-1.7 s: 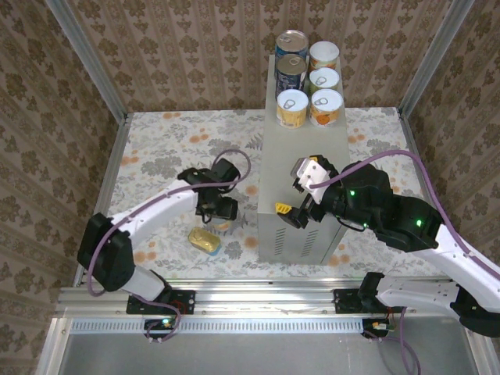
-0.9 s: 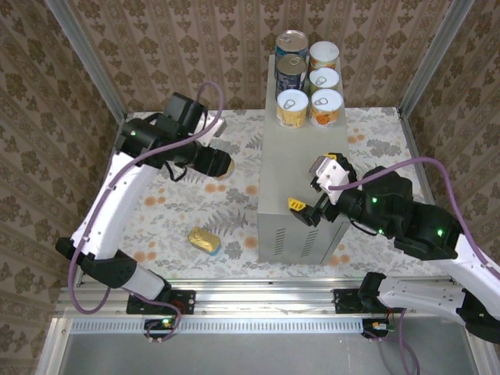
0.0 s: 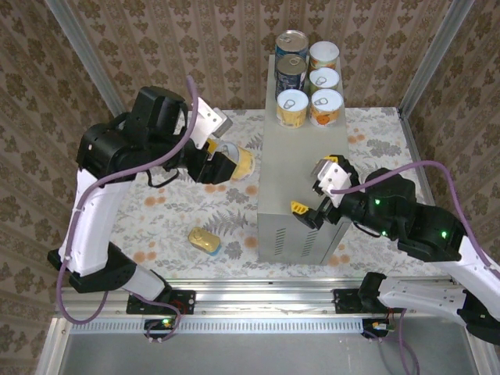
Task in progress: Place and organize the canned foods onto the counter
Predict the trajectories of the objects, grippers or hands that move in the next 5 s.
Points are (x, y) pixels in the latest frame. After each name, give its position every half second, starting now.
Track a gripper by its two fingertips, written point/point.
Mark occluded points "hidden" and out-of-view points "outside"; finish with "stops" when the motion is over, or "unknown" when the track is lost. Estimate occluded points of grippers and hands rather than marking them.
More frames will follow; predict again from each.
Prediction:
yellow fruit can with white lid: (235, 161) (246, 165) (257, 169) (266, 171) (275, 170) (286, 168) (294, 167) (298, 170) (301, 171) (302, 168) (302, 166)
robot's left gripper: (220, 151)/(235, 167) (236, 156)/(249, 174) (251, 160)/(261, 180) (257, 159)/(267, 179) (267, 156)/(278, 178) (255, 142)/(271, 176) (257, 143)/(274, 175) (258, 147)/(275, 177) (259, 151)/(276, 180) (275, 160)/(290, 189) (295, 159)/(308, 182)
robot's right gripper: (293, 200)/(316, 166) (271, 197)/(291, 160) (259, 192)/(278, 155) (260, 187)/(274, 159) (268, 185)/(284, 160) (283, 180)/(303, 160) (283, 180)/(303, 160) (284, 183)/(305, 162) (291, 188)/(318, 161) (340, 180)/(376, 158) (335, 177)/(372, 158)

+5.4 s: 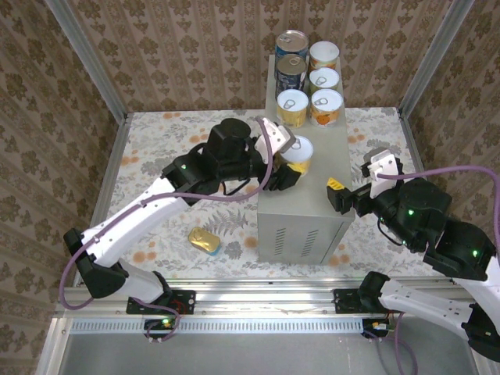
yellow fruit can with white lid: (297, 155) (292, 141) (292, 138) stops
robot's left gripper: (288, 151)/(301, 170) (282, 136)/(296, 153) (283, 134)/(297, 150) (284, 132)/(298, 149) (278, 133)/(298, 157) (251, 132)/(275, 154) (245, 129)/(269, 148) (249, 128)/(273, 147) (251, 127)/(275, 146) (249, 126)/(273, 144) (248, 125)/(271, 143)
robot's right gripper: (331, 178)/(368, 159) (322, 172)/(359, 155) (325, 167)/(362, 152) (324, 168)/(361, 153) (325, 168)/(362, 153) (322, 165)/(359, 151) (322, 161)/(359, 149) (323, 161)/(359, 150) (325, 161)/(361, 150) (318, 153)/(354, 144) (317, 149)/(353, 141)

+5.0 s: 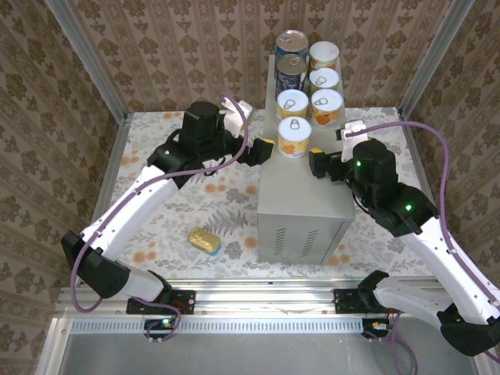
robot's left gripper: (248, 125)/(271, 143) (249, 125)/(272, 143) (251, 124)/(274, 142) (252, 124)/(275, 141) (252, 123)/(275, 140) (227, 131)/(253, 146) (196, 172)/(225, 180) (181, 229)/(210, 222) (185, 244)/(210, 228) (192, 249)/(211, 234) (191, 240)/(201, 231)
robot's right gripper: (317, 149)/(353, 141) (316, 148)/(351, 140) (315, 146)/(350, 139) (314, 145)/(349, 137) (315, 144)/(349, 137) (314, 143)/(349, 137) (325, 152)/(360, 144) (328, 178)/(360, 157) (318, 200)/(343, 173) (317, 206)/(340, 179) (309, 210)/(329, 181)

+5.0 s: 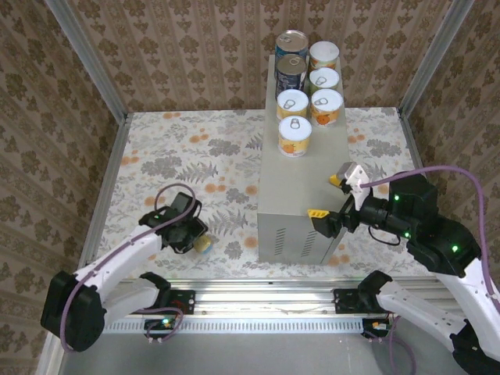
blue rectangular meat tin with gold lid: (197, 240) (185, 201) (184, 177) (190, 164) (191, 158) (189, 159) (194, 162) (204, 163) (237, 155) (291, 173) (320, 177)
robot's left gripper: (191, 240)/(201, 230) (175, 197)/(185, 187) (181, 173)/(190, 164) (188, 161)/(193, 150) (188, 159)/(192, 148) (187, 161)/(191, 151) (184, 166)/(193, 150) (179, 155)/(188, 140) (159, 141)/(167, 126) (160, 134)/(168, 120) (172, 132)/(182, 121)
robot's right gripper: (308, 210)/(329, 181) (287, 227)/(298, 187) (223, 223)/(236, 181) (193, 209)/(208, 171) (185, 184)/(204, 154) (188, 175)/(200, 155) (190, 171)/(202, 153) (198, 167)/(211, 151) (227, 164)/(242, 146) (295, 181)/(310, 165) (318, 184)/(335, 172)

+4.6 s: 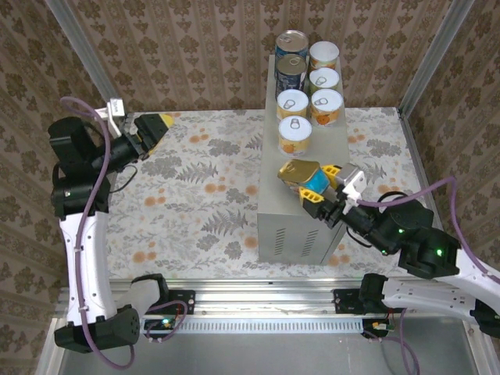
blue rectangular meat tin with gold lid: (303, 178) (324, 176) (333, 175) (334, 174) (335, 173) (333, 157) (330, 144) (330, 144) (330, 143) (329, 142) (330, 139)
robot's left gripper: (163, 133)/(172, 121) (173, 132)/(183, 121) (176, 130)/(186, 119) (181, 130)/(192, 118) (187, 129)/(198, 118) (187, 129)/(199, 118) (187, 129)/(199, 118) (187, 129)/(199, 118) (188, 132)/(200, 122) stops
robot's right gripper: (301, 185)/(316, 170) (320, 184)/(338, 171) (326, 185)/(347, 174) (325, 188)/(355, 173) (334, 184)/(363, 172) (336, 159)/(371, 152) (330, 155)/(366, 145) (340, 144)/(380, 133) (322, 160)/(346, 146) (300, 170)/(321, 154) (301, 162)/(325, 148)

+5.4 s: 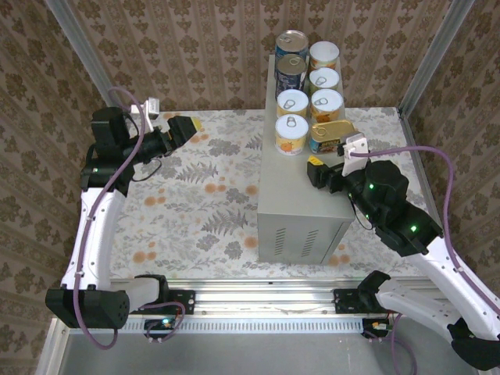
robot's right gripper: (313, 156)/(342, 145) (334, 148)/(369, 140) (355, 110)/(390, 113) (356, 115)/(380, 119) (352, 121)/(370, 123) (350, 118)/(366, 120) (352, 124)/(368, 126) (354, 127)/(371, 129) (357, 129)/(375, 131) (353, 128)/(376, 129) (337, 139)/(369, 132)

